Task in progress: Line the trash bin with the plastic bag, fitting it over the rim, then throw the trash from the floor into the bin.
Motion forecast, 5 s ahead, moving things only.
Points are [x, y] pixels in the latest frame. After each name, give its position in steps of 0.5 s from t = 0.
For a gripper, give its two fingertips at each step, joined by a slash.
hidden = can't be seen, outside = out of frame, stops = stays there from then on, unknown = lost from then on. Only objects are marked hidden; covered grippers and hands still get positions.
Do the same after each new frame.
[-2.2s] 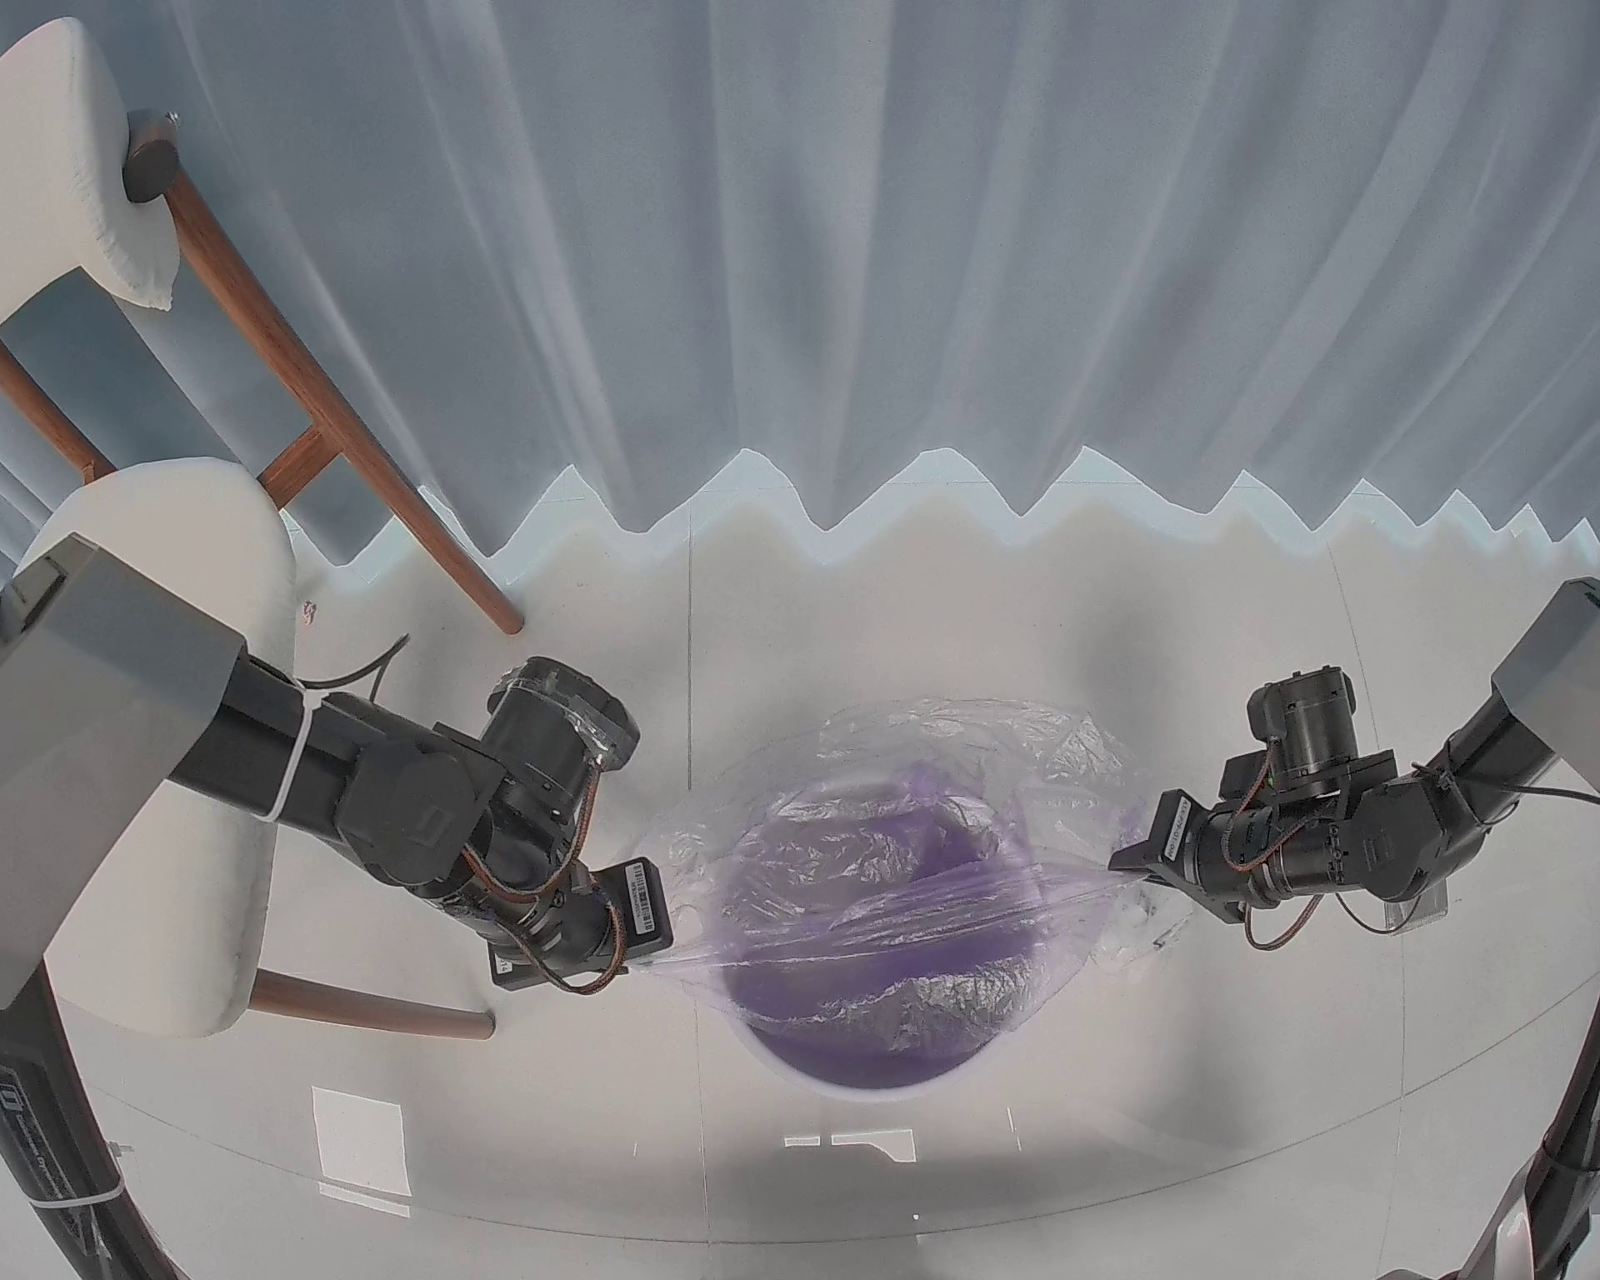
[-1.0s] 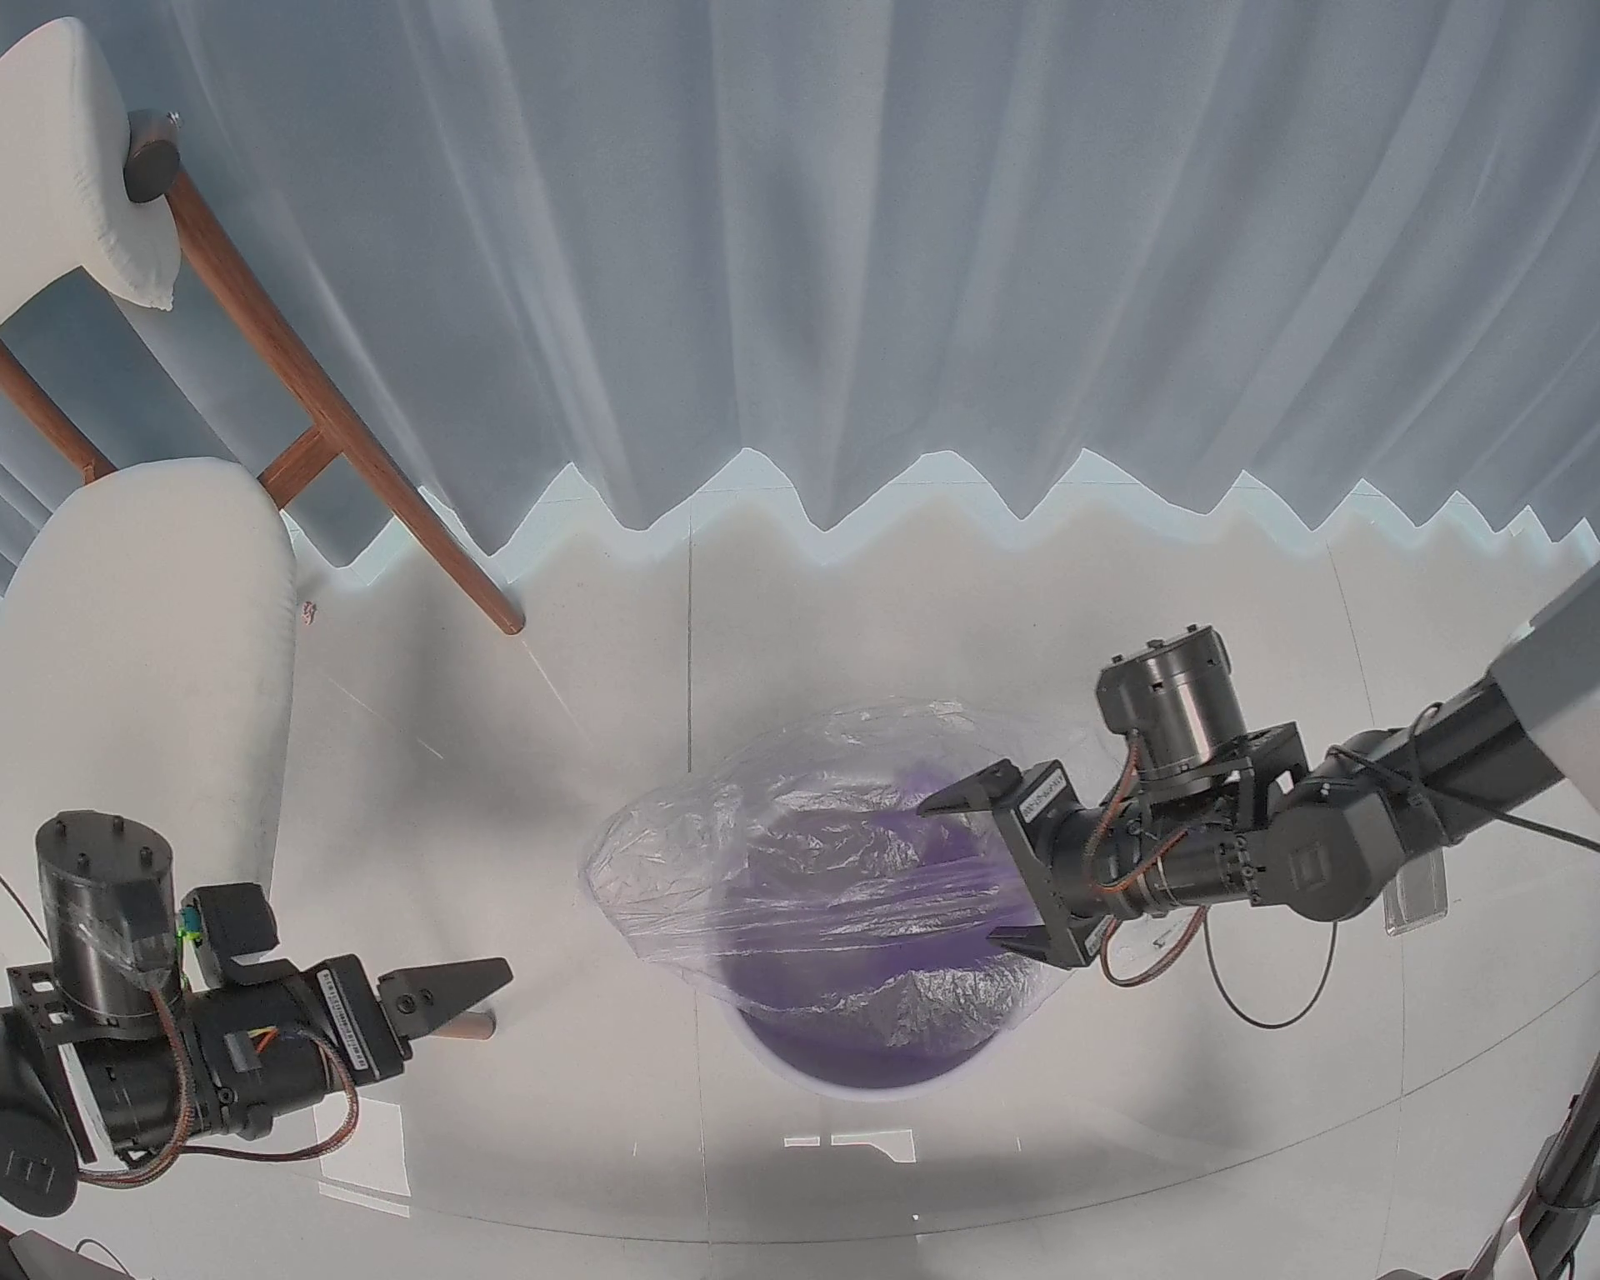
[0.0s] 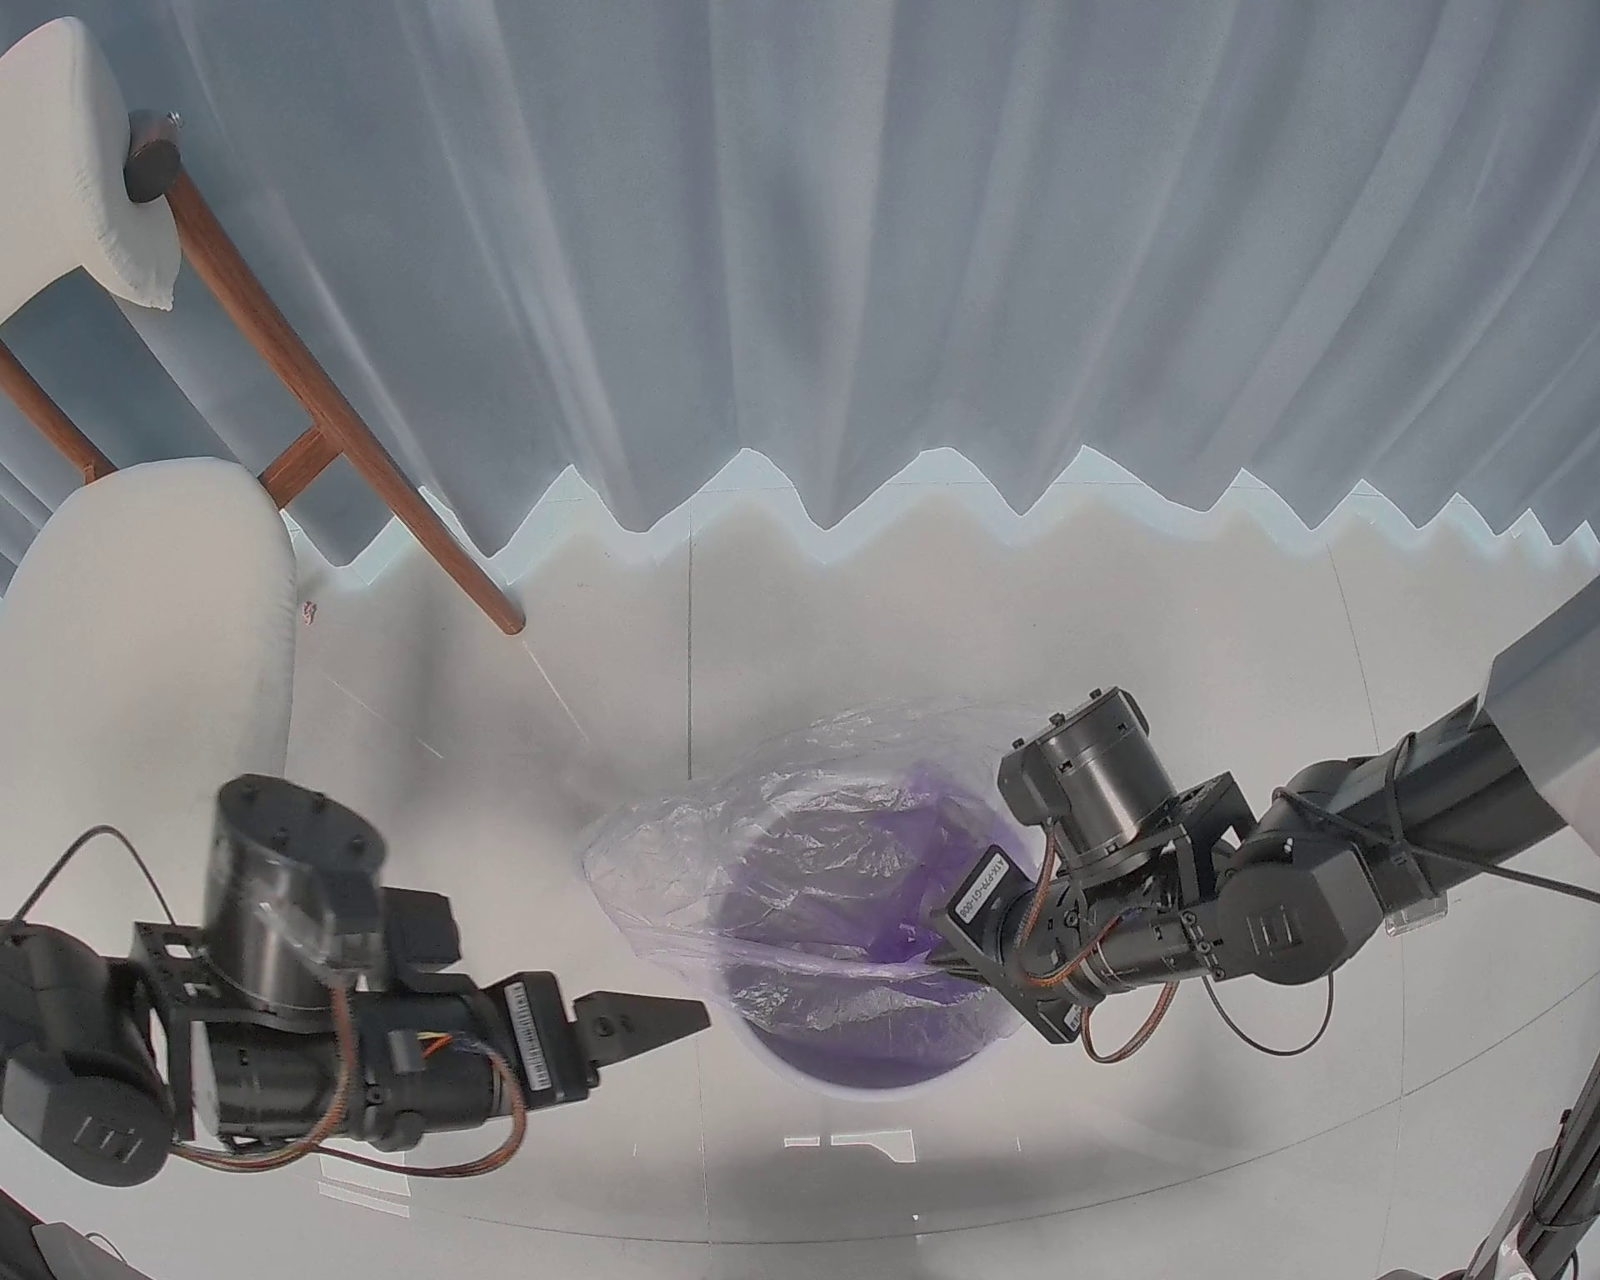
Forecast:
purple plastic bag: [863, 880] [869, 882] [875, 883] [892, 890] [899, 894] [897, 905] [895, 968] [895, 1010] [895, 1001] [895, 988] [878, 989]
robot's left gripper: [576, 1059]/[703, 1018] [739, 1040]/[864, 954] [796, 996]/[802, 992] [756, 1062]/[763, 1059] [767, 1101]/[774, 1099] [733, 1146]/[741, 1144] [677, 1210]/[684, 1209] [634, 1215]/[641, 1215] [608, 1145]/[614, 1146] [639, 1106]/[646, 1107] [548, 1116]/[677, 1132]
robot's right gripper: [939, 963]/[944, 969] [942, 979]/[948, 984] [941, 964]/[955, 978] [1052, 834]/[1137, 938] [954, 840]/[1050, 943] [1025, 992]/[1031, 997] [1035, 1105]/[1041, 1108] [1017, 1140]/[1023, 1142] [1036, 1094]/[1043, 1095] [1041, 1052]/[1048, 1055] [1005, 1064]/[1110, 1101]

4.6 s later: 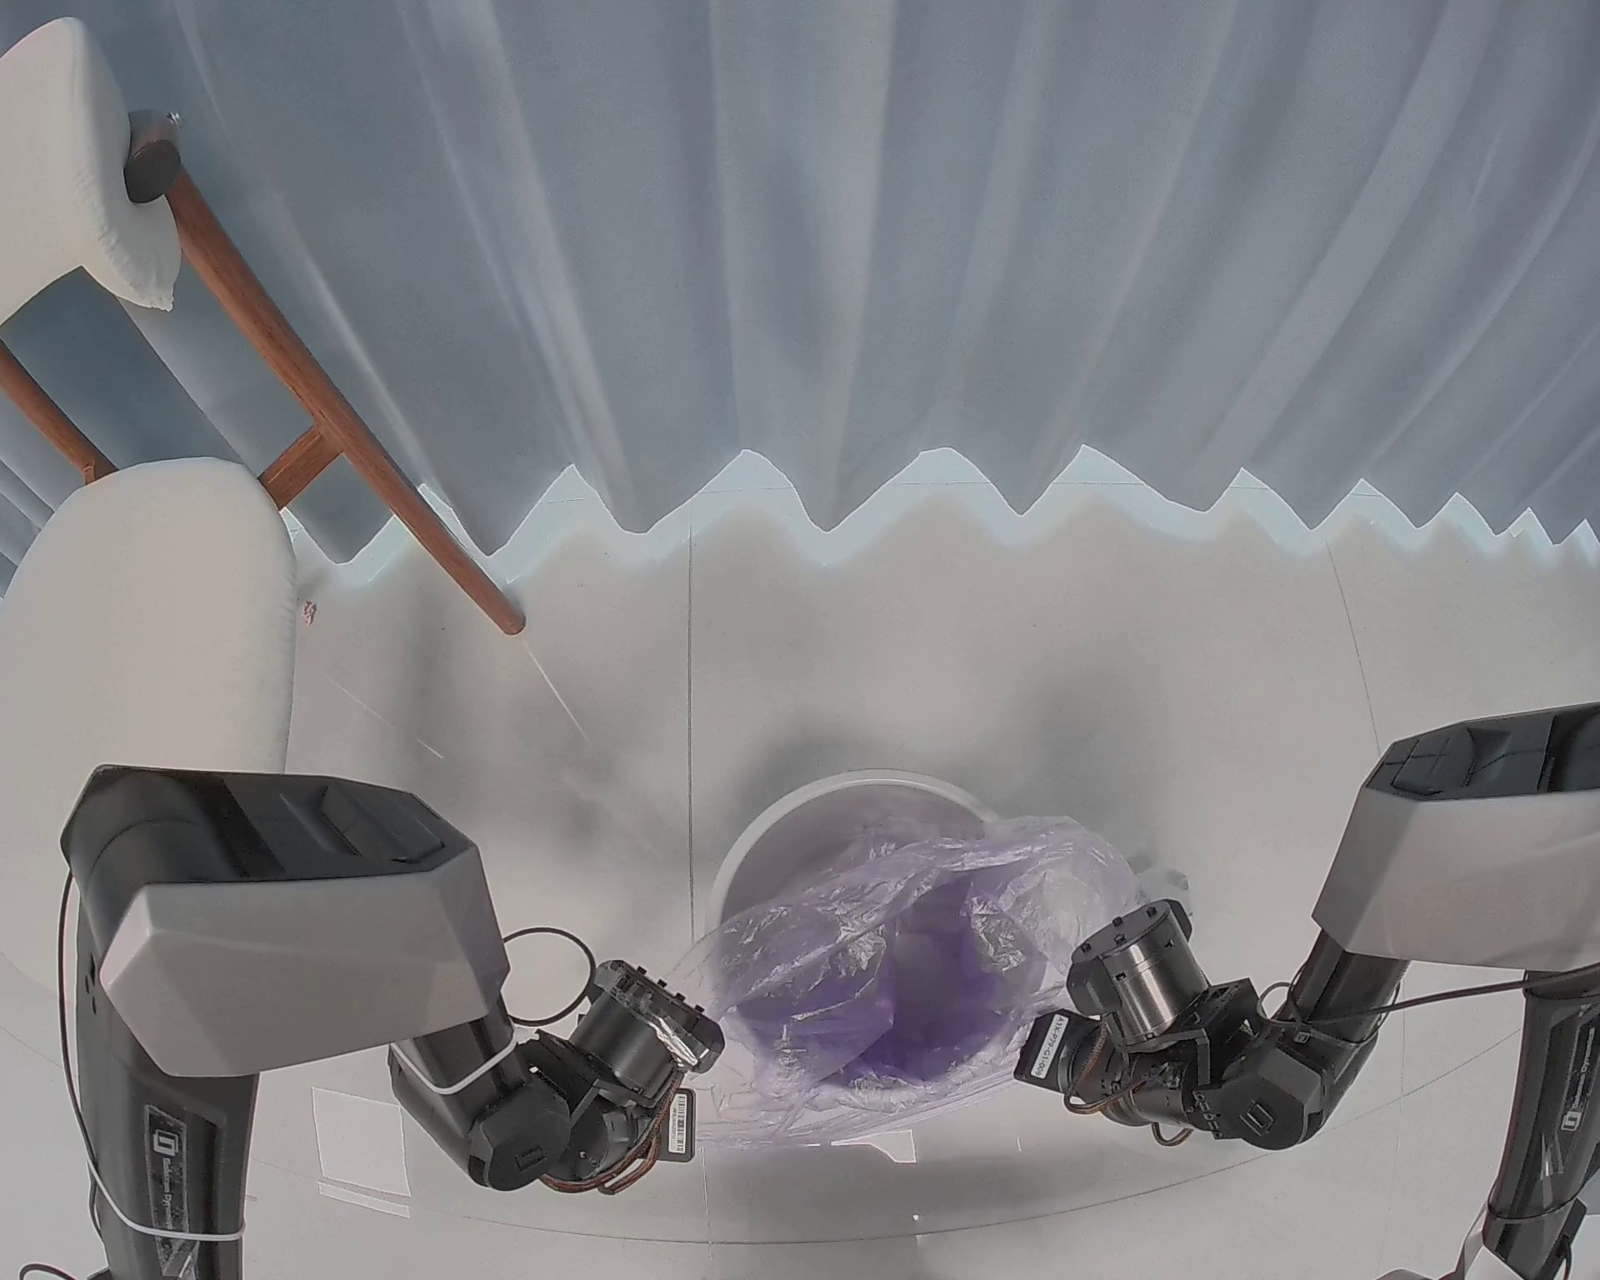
purple plastic bag: [895, 988] [874, 990] [870, 988] [866, 989] [866, 987] [867, 984] [868, 983] [868, 982] [855, 969] [840, 949] [848, 940]
robot's left gripper: [625, 1110]/[650, 1113] [543, 1115]/[674, 1131] [550, 1025]/[683, 1034] [599, 903]/[728, 918] [660, 896]/[720, 905] [704, 882]/[710, 883] [613, 900]/[739, 954] [758, 866]/[817, 892] [679, 835]/[686, 837] [693, 771]/[699, 769] [730, 743]/[735, 740]
robot's right gripper: [1033, 1052]/[1056, 1059] [1010, 1076]/[1115, 1112] [1029, 1006]/[1130, 1031] [1050, 874]/[1149, 902] [1100, 886]/[1114, 889] [1090, 868]/[1095, 869] [1092, 880]/[1096, 881] [1093, 889]/[1098, 890] [1073, 866]/[1078, 867] [1034, 769]/[1037, 773] [1046, 702]/[1049, 707]

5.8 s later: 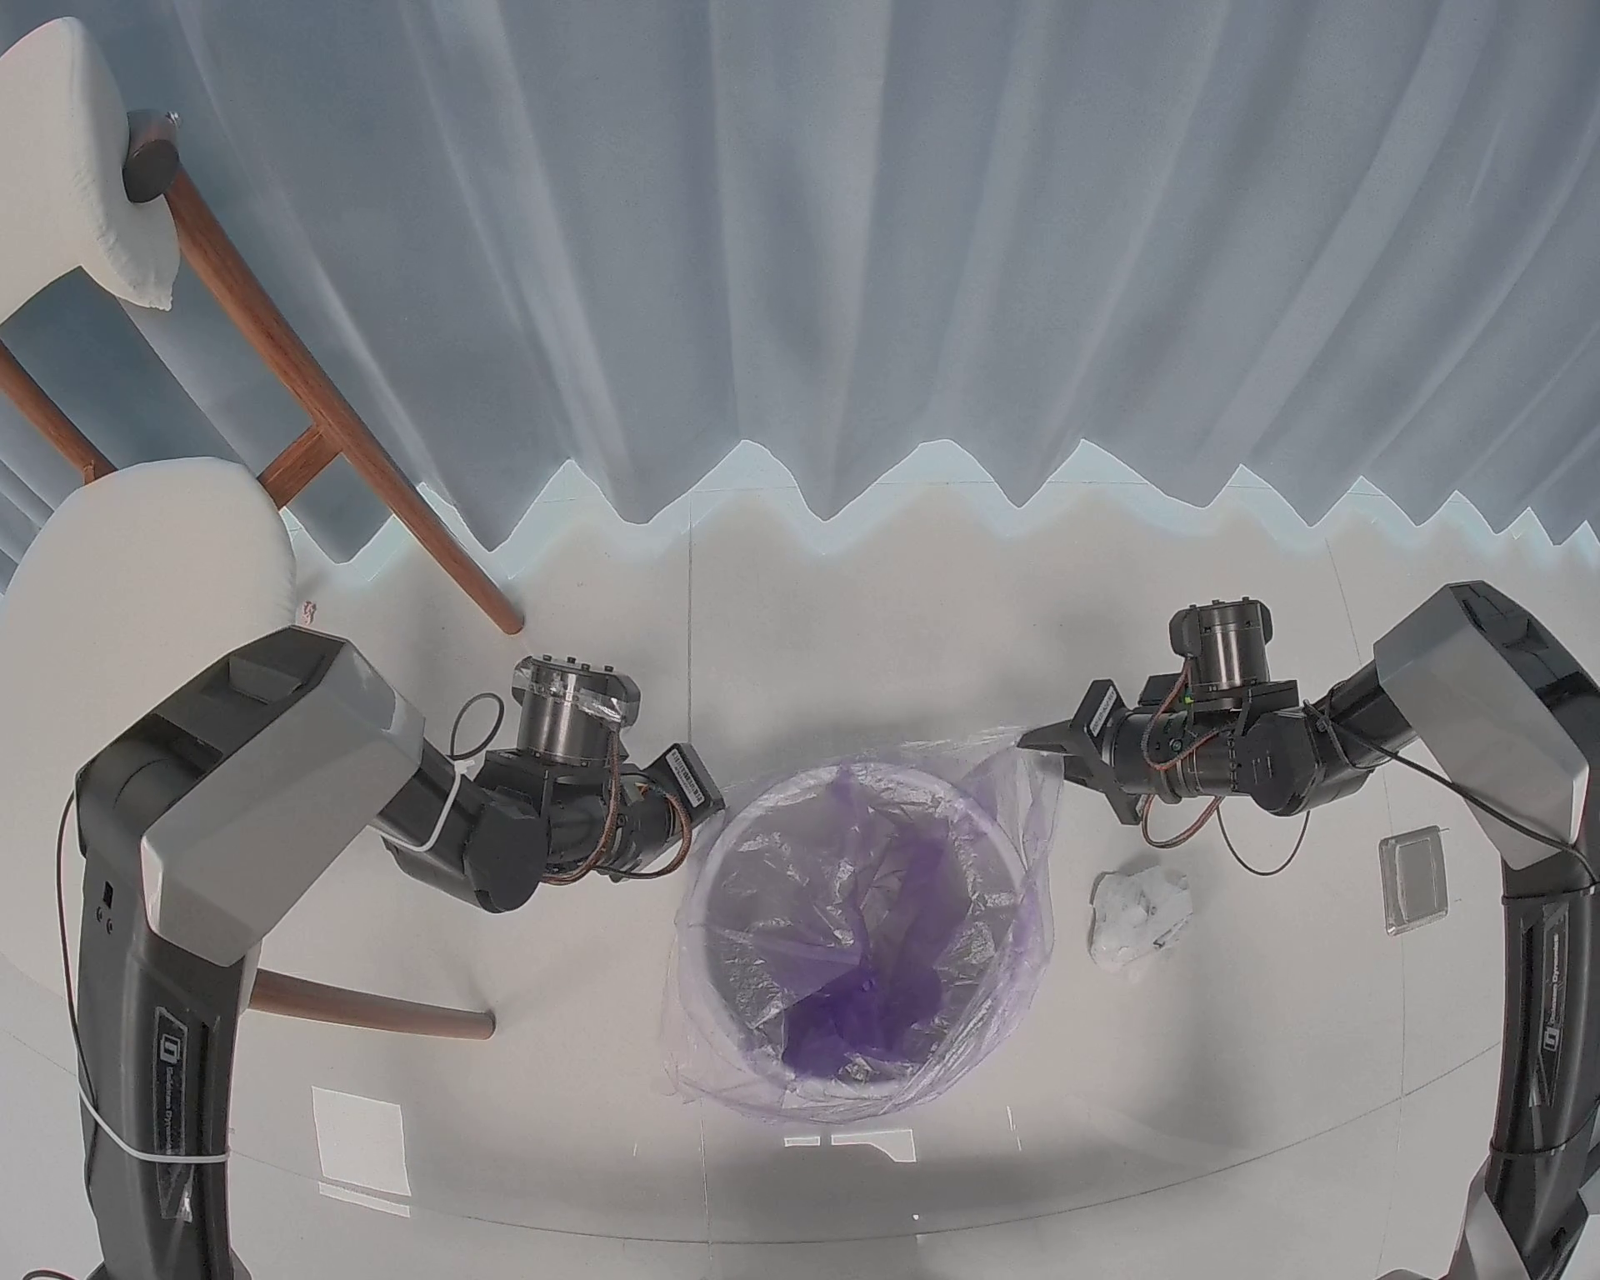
purple plastic bag: [860, 925] [862, 916] [864, 906] [859, 896] [854, 876] [855, 854] stops
white trash bin: [860, 930] [860, 930] [860, 930] [854, 922] [848, 900] [850, 877] stops
robot's left gripper: [714, 807]/[720, 802] [632, 820]/[718, 749] [560, 893]/[654, 824] [500, 957]/[584, 892] [437, 966]/[495, 892] [420, 981]/[477, 912] [420, 984]/[476, 914] [421, 994]/[477, 927] [419, 992]/[475, 924] [420, 997]/[476, 929] [416, 1016]/[480, 960]
robot's right gripper: [1025, 746]/[1041, 769] [1041, 665]/[1086, 767] [1036, 793]/[1113, 858] [969, 858]/[1078, 883] [957, 850]/[1069, 873] [980, 875]/[1021, 882] [1059, 893]/[1065, 895] [1025, 890]/[1056, 895] [955, 883]/[1045, 893] [1047, 903]/[1053, 904] [1051, 904]/[1057, 905]

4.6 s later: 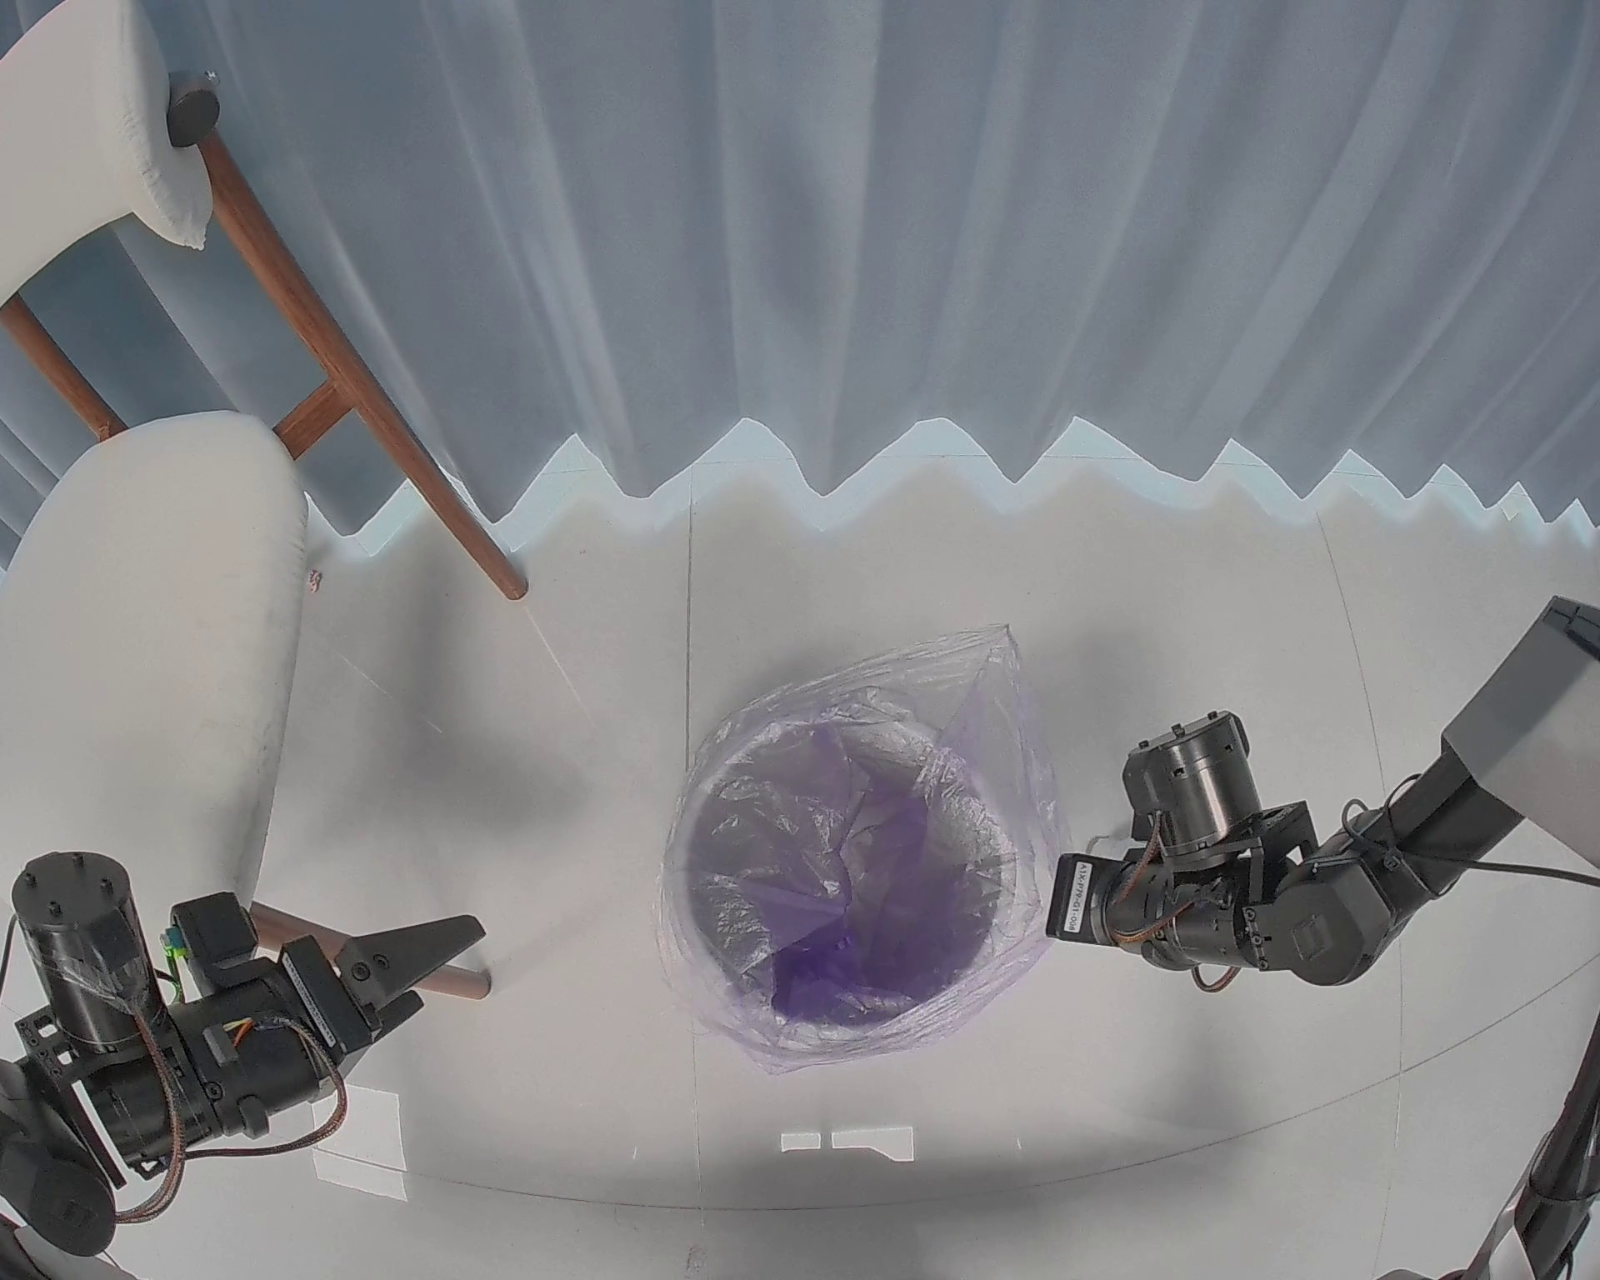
robot's left gripper: [420, 998]/[476, 931] [414, 1019]/[479, 966] [401, 1016]/[465, 962] [398, 1013]/[460, 957] [387, 1019]/[447, 962] [363, 989]/[412, 933] [331, 971]/[375, 912] [318, 976]/[363, 914] [311, 972]/[354, 908] [301, 988]/[341, 923] [382, 1028]/[436, 989]
robot's right gripper: [1062, 905]/[1069, 906] [1040, 907]/[1046, 908] [1028, 915]/[1034, 916] [1000, 885]/[1089, 929] [1060, 838]/[1141, 897] [1017, 710]/[1096, 761] [983, 700]/[1037, 733] [1006, 720]/[1009, 723] [988, 716]/[1023, 758] [1053, 749]/[1104, 834] [1184, 771]/[1234, 868]

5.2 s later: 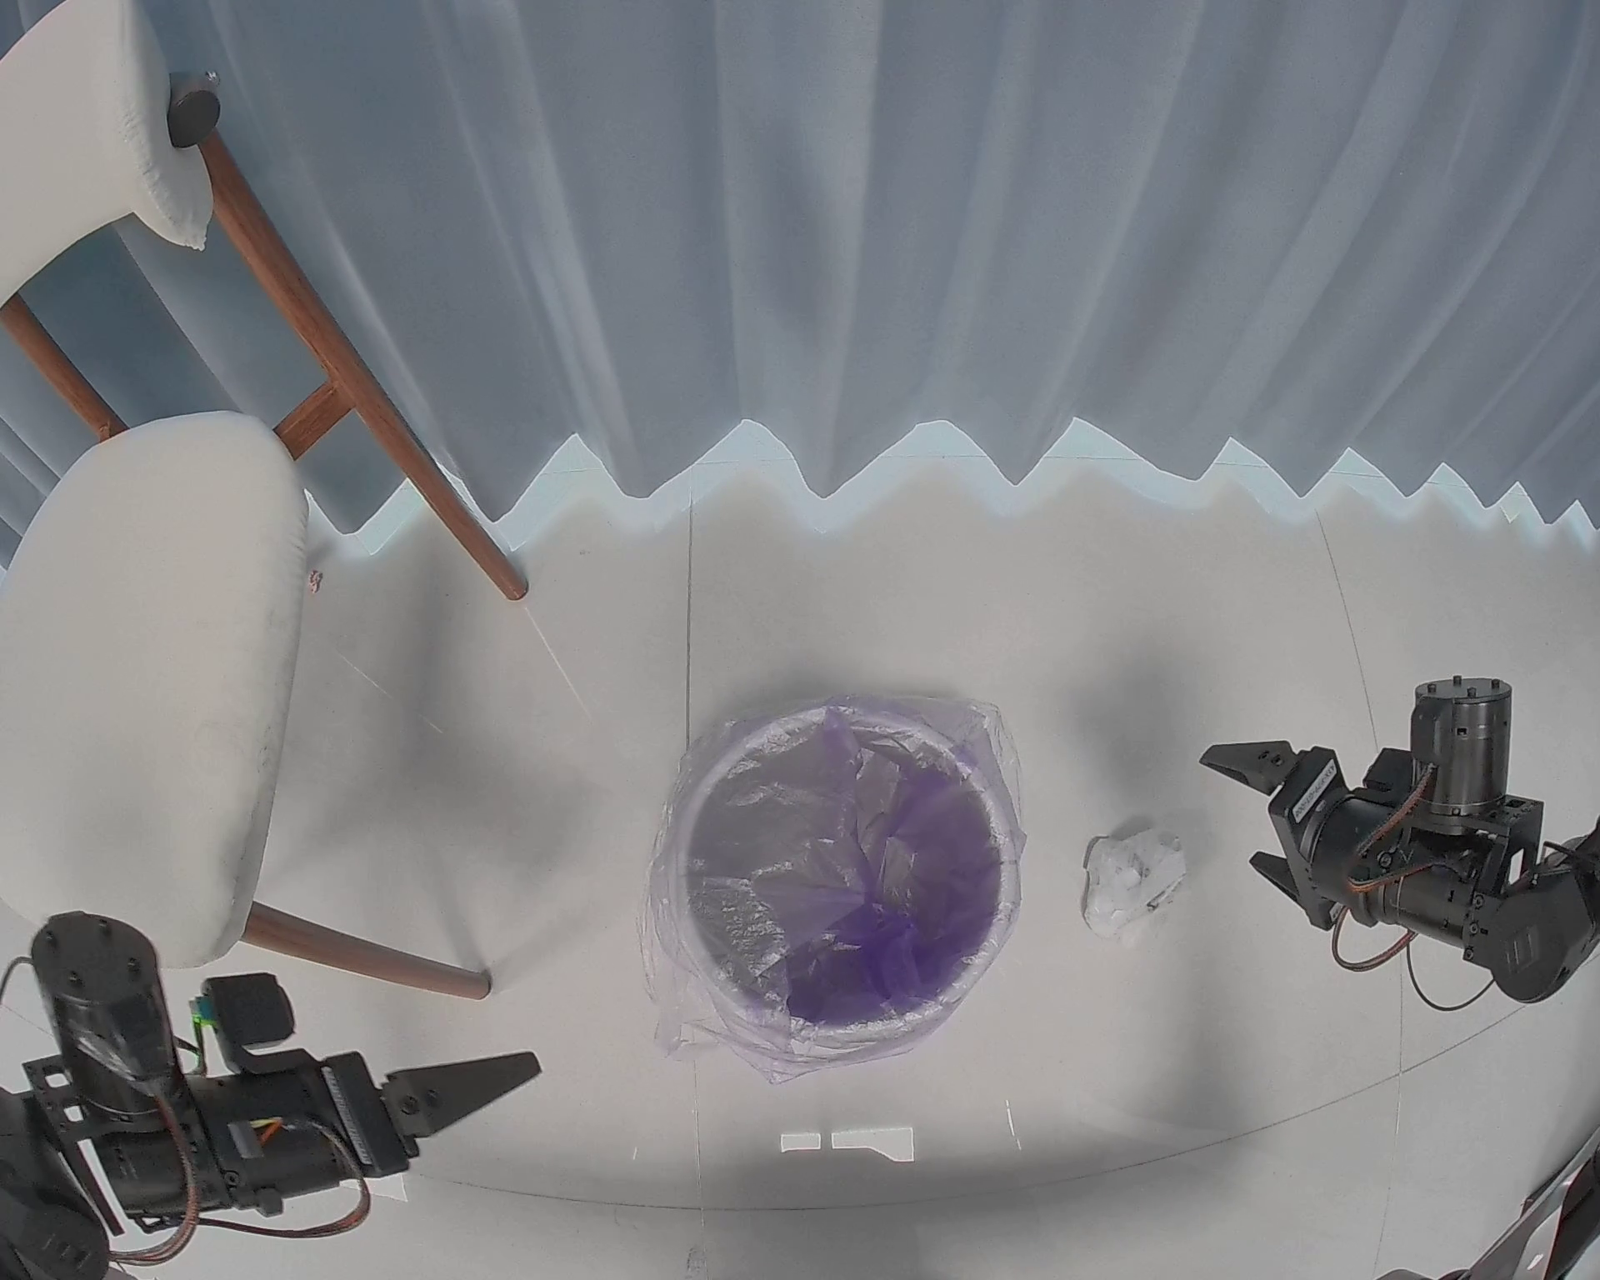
purple plastic bag: [837, 880] [837, 880] [837, 880] [837, 879] [838, 879] [842, 887] [840, 885] [840, 885] [840, 885] [839, 849] [837, 813]
white trash bin: [845, 870] [845, 870] [845, 870] [845, 870] [845, 870] [845, 870] [845, 870] [845, 870] [845, 870] [844, 834] [843, 797]
robot's left gripper: [450, 1087]/[530, 1065] [563, 1081]/[662, 1065] [636, 1073]/[738, 1062] [665, 1047]/[765, 1033] [659, 1037]/[768, 1040] [652, 1056]/[763, 1081] [619, 1043]/[740, 1071] [488, 998]/[617, 1019] [332, 974]/[434, 966] [302, 966]/[391, 953] [395, 865]/[499, 858]
robot's right gripper: [1210, 765]/[1257, 864] [1229, 754]/[1274, 856] [1229, 754]/[1274, 856] [1226, 755]/[1272, 856] [1226, 761]/[1272, 862] [1227, 767]/[1273, 867] [1230, 781]/[1277, 880] [1230, 820]/[1282, 911] [1213, 893]/[1288, 944] [1139, 838]/[1218, 886] [1057, 830]/[1146, 866]

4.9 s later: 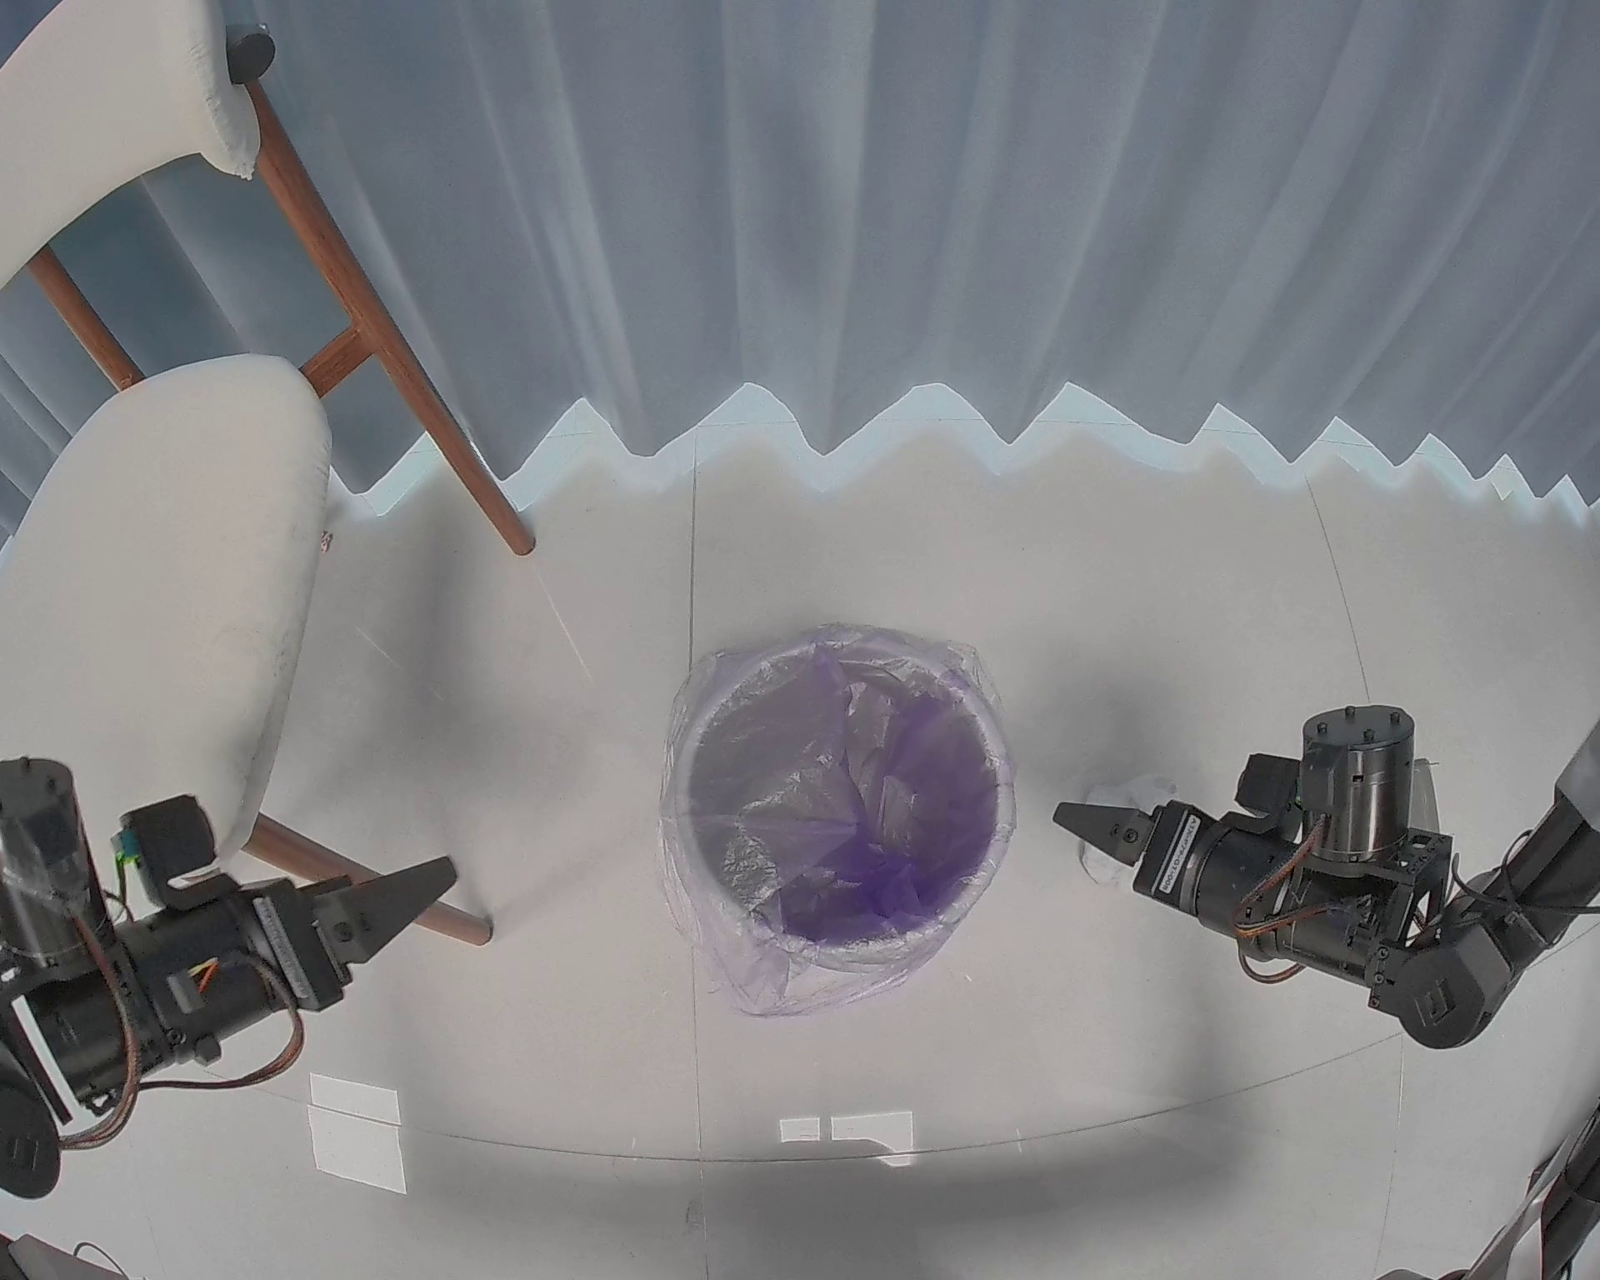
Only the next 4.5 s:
purple plastic bag: [837, 813] [837, 813] [835, 820] [838, 854] [892, 874] [905, 870] [903, 862] [908, 870] [904, 856] [903, 847]
white trash bin: [843, 797] [843, 797] [843, 804] [855, 834] [915, 839] [948, 823] [952, 815] [952, 823] [959, 807] [963, 797]
robot's left gripper: [353, 886]/[448, 872] [489, 842]/[611, 857] [431, 855]/[550, 861] [404, 862]/[520, 866] [508, 921]/[583, 860] [592, 804]/[618, 707] [689, 837]/[705, 736] [707, 809]/[715, 719] [688, 783]/[688, 777] [643, 788]/[644, 782]
robot's right gripper: [1064, 819]/[1151, 861] [987, 816]/[1088, 832] [927, 814]/[1026, 828] [983, 818]/[997, 820] [1051, 829]/[1065, 832] [1086, 813]/[1098, 817] [1090, 807]/[1102, 812] [1088, 815]/[1100, 820] [1089, 805]/[1101, 810] [1097, 790]/[1108, 796]

